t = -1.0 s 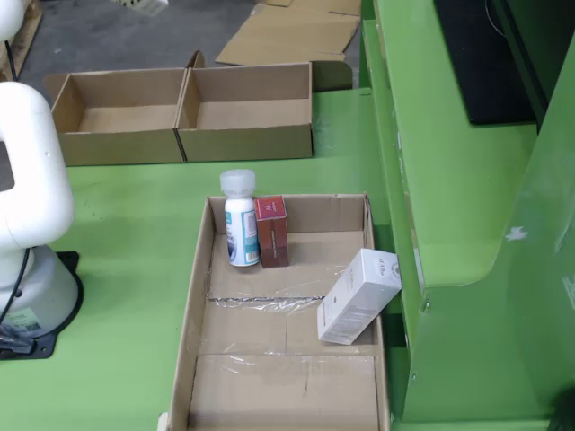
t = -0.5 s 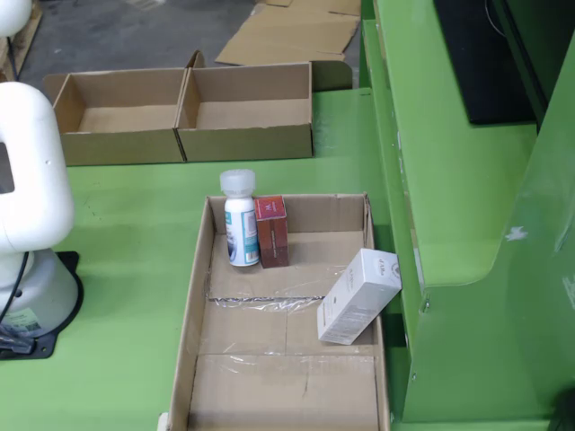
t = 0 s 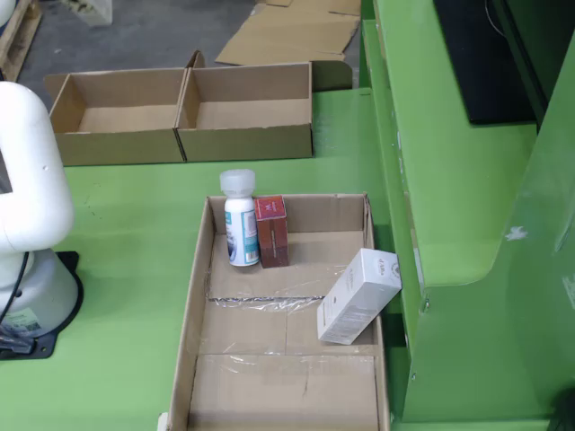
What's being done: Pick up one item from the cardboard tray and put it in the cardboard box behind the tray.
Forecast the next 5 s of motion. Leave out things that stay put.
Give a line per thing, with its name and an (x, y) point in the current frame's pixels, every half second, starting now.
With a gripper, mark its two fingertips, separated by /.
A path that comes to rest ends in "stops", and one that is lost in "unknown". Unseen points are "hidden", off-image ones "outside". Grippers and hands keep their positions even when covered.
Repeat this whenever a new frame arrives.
cream carton with black spots: (84, 0) (54, 42) (75, 78) (94, 105) (109, 99) (148, 98) (154, 96) stops
robot's right gripper: outside (48, 17)/(78, 21) (80, 89)/(108, 92) (108, 94)/(135, 97) (127, 81)/(154, 84) (146, 82)/(171, 84) (150, 78)/(175, 80) (150, 78)/(174, 79) (150, 78)/(174, 79) (142, 76)/(180, 78) (130, 71)/(187, 74)

